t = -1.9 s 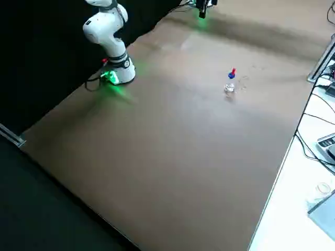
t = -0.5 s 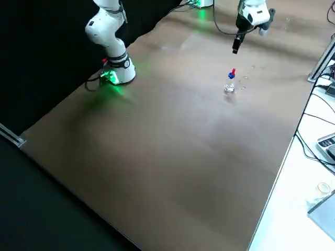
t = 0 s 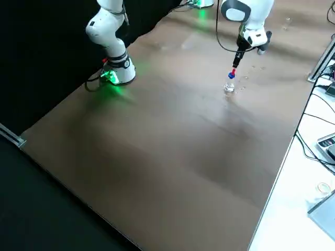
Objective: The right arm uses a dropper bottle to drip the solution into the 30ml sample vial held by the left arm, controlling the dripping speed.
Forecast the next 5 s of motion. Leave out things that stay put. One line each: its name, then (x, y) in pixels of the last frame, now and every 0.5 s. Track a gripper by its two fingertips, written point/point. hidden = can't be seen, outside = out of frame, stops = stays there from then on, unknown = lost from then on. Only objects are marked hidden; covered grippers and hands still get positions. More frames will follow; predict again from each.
robot's left gripper: outside outside (290, 3)/(302, 4) (288, 15)/(301, 16) (287, 20)/(299, 21) (285, 22)/(297, 24) (283, 23)/(296, 25) (281, 25)/(293, 27) (282, 26)/(292, 28) stops
robot's right gripper: (237, 65)/(240, 57) (235, 70)/(238, 63) (236, 73)/(238, 67) (236, 74)/(237, 69) stops

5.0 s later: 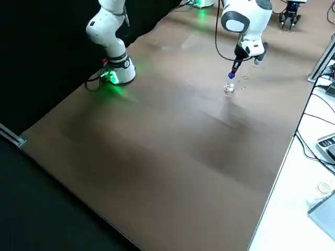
dropper with red bulb: (232, 76) (232, 76) (232, 76) (233, 74) (233, 70) (234, 64) (235, 57) (237, 47) (240, 35) (246, 24) (253, 21)
clear glass sample vial: (287, 24) (287, 24) (287, 24) (288, 23) (290, 22) (292, 21) (290, 22) (284, 25) (273, 28) (267, 30) (264, 32)
robot's left gripper: (283, 27)/(290, 28) (284, 27)/(289, 28) (284, 28)/(289, 28) (284, 28)/(288, 28) (287, 26)/(291, 26) (290, 24)/(294, 24) (289, 27)/(293, 27) (281, 31)/(285, 31) (271, 34)/(275, 34) (265, 36)/(270, 36) (263, 37)/(268, 37)
robot's right gripper: (235, 71)/(236, 70) (235, 71)/(236, 70) (235, 71)/(236, 70) (237, 70)/(237, 68) (235, 65)/(236, 63) (236, 60)/(237, 58) (238, 53)/(239, 52) (239, 42)/(240, 40) (241, 31)/(242, 29) (247, 20)/(248, 18) (255, 18)/(256, 15)

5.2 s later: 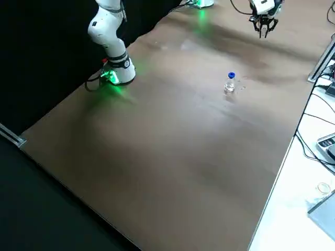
dropper with red bulb: (256, 22) (258, 23) (259, 23) (259, 23) (259, 23) (259, 24) (258, 24) (257, 23) (257, 23) (255, 23) (248, 39)
clear glass sample vial: (263, 32) (262, 31) (262, 31) (262, 31) (262, 31) (262, 31) (262, 31) (265, 31) (267, 30) (271, 29) (282, 26)
robot's left gripper: (262, 37)/(267, 37) (261, 37)/(266, 37) (261, 37)/(266, 37) (261, 37)/(266, 37) (261, 37)/(266, 37) (261, 37)/(266, 37) (261, 37)/(266, 37) (261, 37)/(266, 37) (262, 36)/(267, 37) (269, 35)/(273, 35) (279, 31)/(284, 31)
robot's right gripper: (258, 20)/(259, 17) (259, 21)/(260, 19) (260, 19)/(261, 17) (259, 19)/(260, 17) (259, 21)/(260, 18) (259, 21)/(260, 19) (259, 21)/(259, 20) (260, 22)/(260, 21) (258, 20)/(258, 19) (259, 18)/(260, 17) (250, 34)/(251, 34)

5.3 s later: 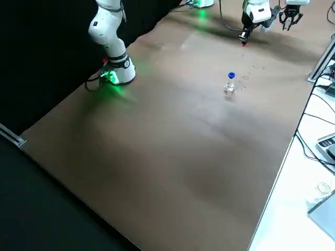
dropper with red bulb: (243, 48) (241, 52) (239, 56) (237, 60) (235, 63) (235, 66) (234, 68) (234, 70) (233, 72) (233, 74) (232, 76)
clear glass sample vial: (287, 24) (289, 23) (290, 21) (289, 23) (286, 27) (283, 30) (281, 32) (279, 35) stops
robot's left gripper: (283, 30)/(287, 31) (291, 25)/(295, 25) (289, 23)/(293, 24) (286, 26)/(291, 27) (283, 30)/(287, 31) (279, 34)/(283, 35) (278, 35)/(282, 36) (277, 37)/(281, 38) (276, 39)/(281, 40) (273, 36)/(286, 39) (276, 35)/(289, 37)
robot's right gripper: (245, 42)/(246, 41) (241, 48)/(241, 47) (240, 50)/(241, 50) (239, 53)/(239, 52) (237, 57)/(238, 57) (238, 59)/(238, 59) (237, 60)/(238, 60) (238, 63)/(238, 63) (236, 66)/(239, 62) (236, 65)/(242, 58) (232, 49)/(238, 40)

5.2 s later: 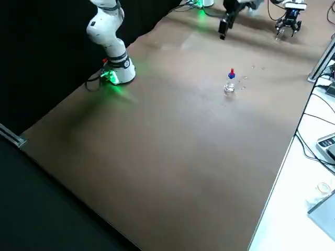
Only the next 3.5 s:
robot's left gripper: (279, 33)/(292, 35) (286, 22)/(299, 24) (291, 8)/(304, 11) outside outside outside stops
robot's right gripper: (224, 39)/(230, 29) (216, 29)/(225, 16) (216, 29)/(225, 16) (216, 27)/(225, 14) (212, 27)/(220, 15) (210, 27)/(218, 15) (210, 25)/(218, 13) (200, 19)/(209, 7)

